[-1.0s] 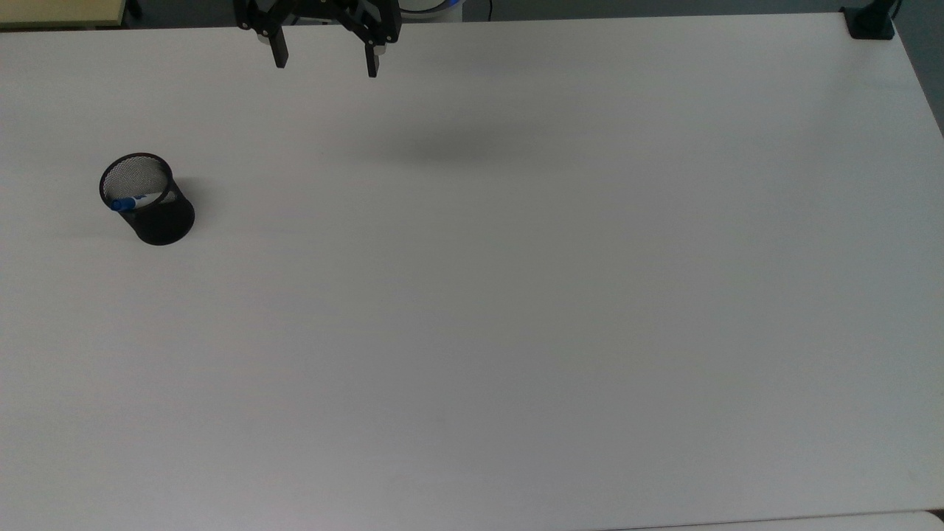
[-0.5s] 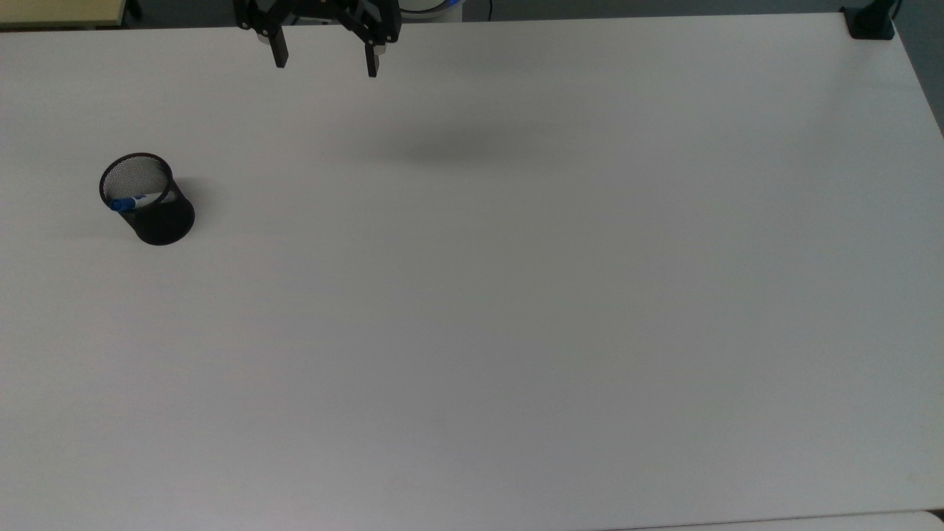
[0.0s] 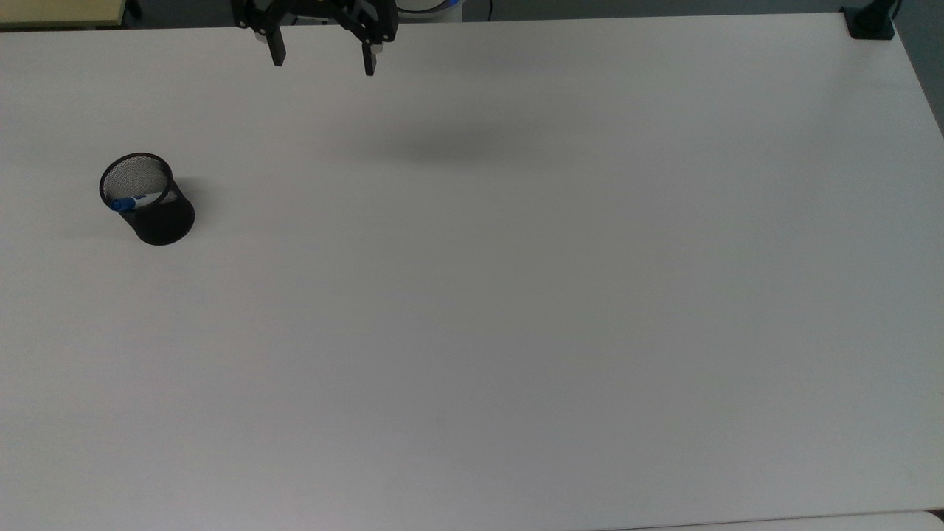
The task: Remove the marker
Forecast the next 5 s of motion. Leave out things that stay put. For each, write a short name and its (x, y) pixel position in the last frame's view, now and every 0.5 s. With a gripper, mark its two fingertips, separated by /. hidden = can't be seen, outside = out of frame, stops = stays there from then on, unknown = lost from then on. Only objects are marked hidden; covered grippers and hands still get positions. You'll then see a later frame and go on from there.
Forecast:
blue and white marker: (146, 201) (146, 201) (146, 201) (146, 201) (146, 201) (146, 201) (136, 193) (154, 159) (227, 106) (290, 148) (322, 195)
gripper: (284, 61)/(366, 69) (239, 44)/(321, 43) (139, 71)/(222, 82) (92, 144)/(171, 160) (87, 200)/(158, 218) (103, 213)/(134, 221) (108, 216)/(121, 220) (74, 149)/(88, 154) (185, 98)/(200, 101) (271, 183)/(284, 184) (308, 236)/(320, 237)

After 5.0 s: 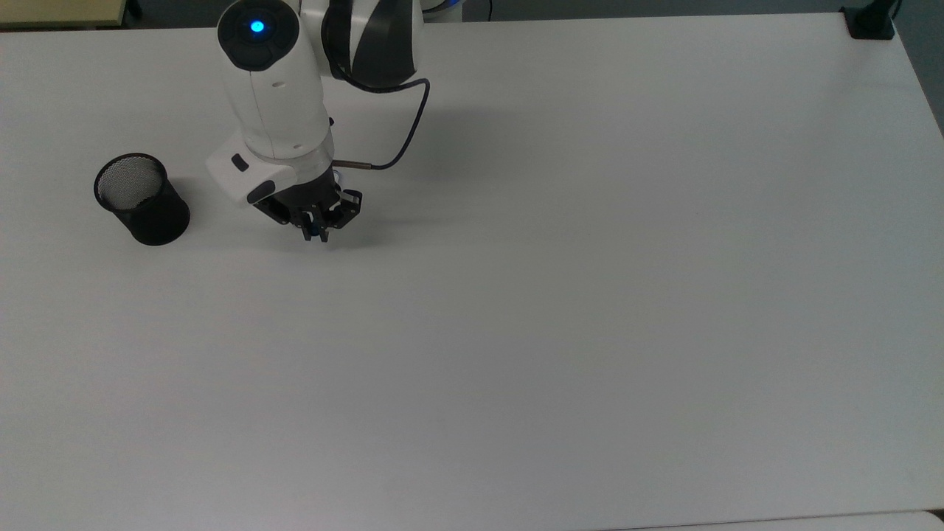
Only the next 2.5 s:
blue and white marker: (325, 198) (333, 213) (339, 220) stops
gripper: (309, 238)/(321, 239) (314, 258)/(327, 259) (292, 255)/(351, 262) (273, 208)/(342, 216) (267, 84)/(345, 96) (294, 27)/(373, 38)

